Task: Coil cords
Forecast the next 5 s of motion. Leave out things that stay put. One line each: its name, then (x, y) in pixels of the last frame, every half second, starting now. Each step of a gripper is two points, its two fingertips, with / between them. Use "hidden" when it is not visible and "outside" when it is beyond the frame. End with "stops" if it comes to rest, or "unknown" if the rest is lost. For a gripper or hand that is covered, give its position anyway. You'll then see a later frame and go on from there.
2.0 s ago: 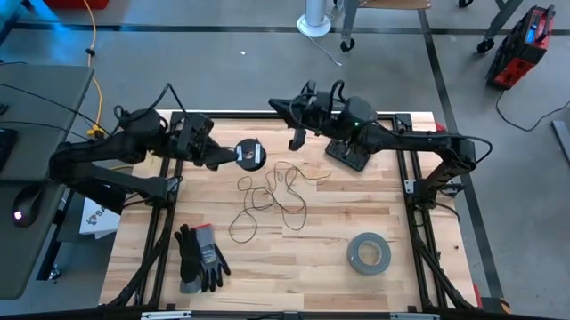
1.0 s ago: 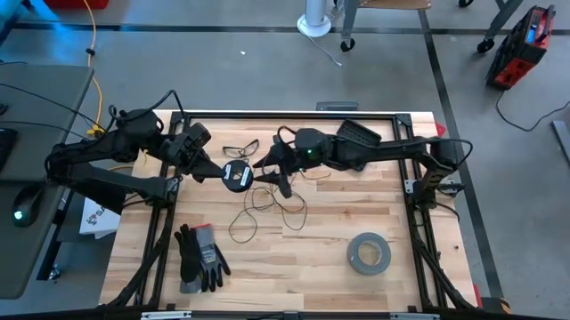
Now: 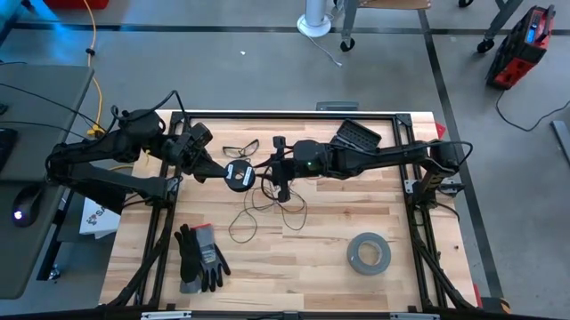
black spool with white labels: (239, 175) (239, 175) (239, 176) (240, 175) (241, 174) (246, 131) (254, 104) (272, 111) (274, 111) (276, 112) (276, 116)
robot's left gripper: (227, 174)/(227, 174) (227, 174)/(227, 174) (227, 174)/(227, 174) (227, 175)/(227, 175) (230, 173)/(230, 173) (234, 131)/(234, 131) (246, 101)/(246, 101) (264, 110)/(264, 110) (263, 120)/(263, 120) (264, 115)/(264, 115) (265, 123)/(265, 123)
robot's right gripper: (254, 175)/(254, 170) (253, 184)/(252, 176) (254, 178)/(253, 173) (256, 172)/(256, 171) (270, 162)/(270, 162) (279, 160)/(279, 160) (266, 168)/(266, 168) (253, 162)/(253, 162) (252, 145)/(252, 145) (251, 152)/(251, 152) (251, 144)/(251, 144)

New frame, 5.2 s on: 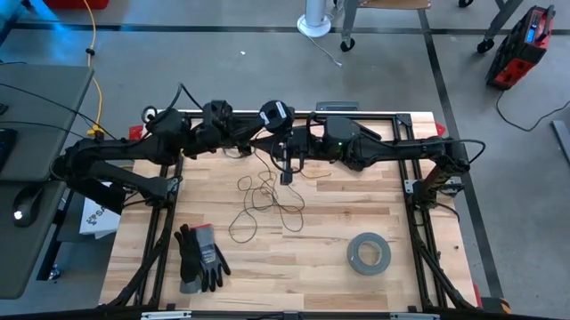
black spool with white labels: (276, 117) (272, 122) (257, 118) (243, 115) (228, 111) (230, 102) (224, 102) (214, 108) (204, 114) (216, 130) (242, 135)
robot's left gripper: (264, 120)/(264, 120) (260, 126)/(260, 126) (257, 140)/(257, 140) (230, 140)/(230, 140) (219, 117)/(219, 117) (222, 108)/(222, 108) (214, 110)/(214, 110) (205, 109)/(205, 109) (196, 115)/(196, 115) (208, 136)/(208, 136) (235, 140)/(235, 140)
robot's right gripper: (250, 143)/(250, 143) (250, 132)/(250, 132) (253, 118)/(253, 118) (258, 110)/(258, 110) (259, 115)/(259, 115) (257, 125)/(257, 125) (257, 127)/(257, 127) (256, 130)/(256, 130) (259, 136)/(262, 127) (260, 139)/(262, 130) (259, 148)/(259, 137)

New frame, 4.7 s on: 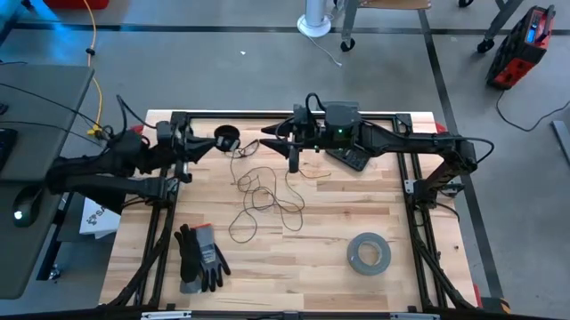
black spool with white labels: (227, 139) (251, 133) (252, 135) (254, 136) (256, 140) (257, 142) (257, 144) (257, 146) (257, 147) (259, 144) (261, 142)
robot's left gripper: (219, 142)/(219, 142) (242, 137)/(242, 137) (243, 141)/(243, 141) (244, 141)/(244, 141) (247, 145)/(247, 145) (247, 148)/(247, 148) (247, 148)/(247, 148) (247, 149)/(247, 149) (248, 148)/(248, 149) (245, 142)/(245, 149) (239, 137)/(240, 151)
robot's right gripper: (259, 142)/(261, 133) (259, 148)/(260, 137) (268, 149)/(268, 137) (269, 145)/(270, 133) (268, 150)/(269, 138) (268, 151)/(268, 143) (269, 155)/(269, 147) (266, 156)/(266, 155) (265, 156)/(265, 156) (268, 151)/(268, 151) (270, 151)/(270, 151)

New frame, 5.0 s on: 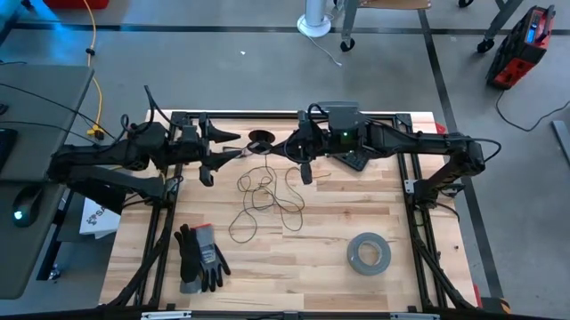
black spool with white labels: (261, 142) (264, 139) (265, 136) (265, 135) (265, 139) (265, 141) (265, 143) (254, 135) (244, 126) (243, 121) (246, 119)
robot's left gripper: (239, 137)/(240, 151) (237, 136)/(238, 150) (236, 132)/(238, 146) (240, 136)/(241, 150) (247, 142)/(248, 156) (257, 147)/(257, 161) (259, 149)/(259, 154) (248, 143)/(248, 143) (237, 131)/(237, 131) (235, 127)/(235, 127) (239, 120)/(239, 120)
robot's right gripper: (270, 151)/(270, 151) (274, 146)/(274, 146) (274, 145)/(274, 145) (274, 143)/(274, 143) (275, 147)/(275, 147) (275, 150)/(275, 150) (275, 150)/(275, 150) (282, 139)/(282, 137) (287, 168)/(288, 160) (272, 169)/(274, 162) (263, 159)/(265, 150)

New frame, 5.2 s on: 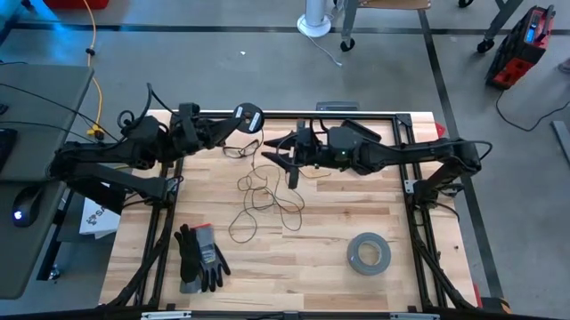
black spool with white labels: (248, 118) (246, 115) (245, 110) (245, 108) (247, 108) (247, 108) (249, 111) (249, 116) (244, 121) (241, 122) (241, 128)
robot's left gripper: (240, 120)/(240, 120) (239, 118)/(239, 118) (236, 112)/(236, 112) (239, 112)/(239, 112) (239, 111)/(239, 111) (239, 110)/(239, 110) (246, 114)/(246, 114) (238, 117)/(238, 117) (233, 123)/(233, 123) (234, 122)/(234, 122) (236, 136)/(236, 136)
robot's right gripper: (261, 153)/(263, 144) (261, 153)/(263, 144) (257, 148)/(259, 140) (256, 145)/(259, 136) (254, 146)/(256, 141) (252, 151)/(253, 147) (229, 157)/(229, 157) (226, 142)/(226, 142) (227, 135)/(227, 135) (228, 129)/(228, 129) (234, 103)/(234, 103)

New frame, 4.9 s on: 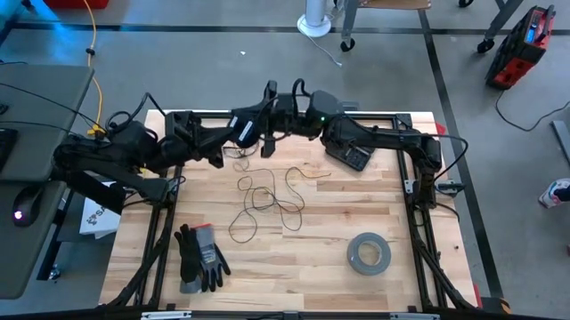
black spool with white labels: (244, 129) (233, 125) (223, 121) (222, 116) (221, 114) (224, 113) (228, 112) (232, 111) (240, 119) (240, 123) (238, 124)
robot's left gripper: (234, 132)/(234, 132) (225, 135)/(225, 135) (215, 121)/(215, 121) (212, 115)/(212, 115) (213, 115)/(213, 115) (213, 115)/(213, 115) (219, 116)/(219, 116) (224, 112)/(224, 112) (235, 121)/(235, 121) (232, 123)/(232, 123) (230, 137)/(230, 137)
robot's right gripper: (232, 110)/(232, 110) (245, 92)/(245, 92) (266, 134)/(266, 130) (232, 157)/(232, 147) (230, 156)/(230, 152) (231, 155)/(232, 150) (226, 155)/(226, 155) (218, 158)/(218, 158) (218, 145)/(218, 145) (222, 127)/(222, 127) (227, 109)/(227, 109)

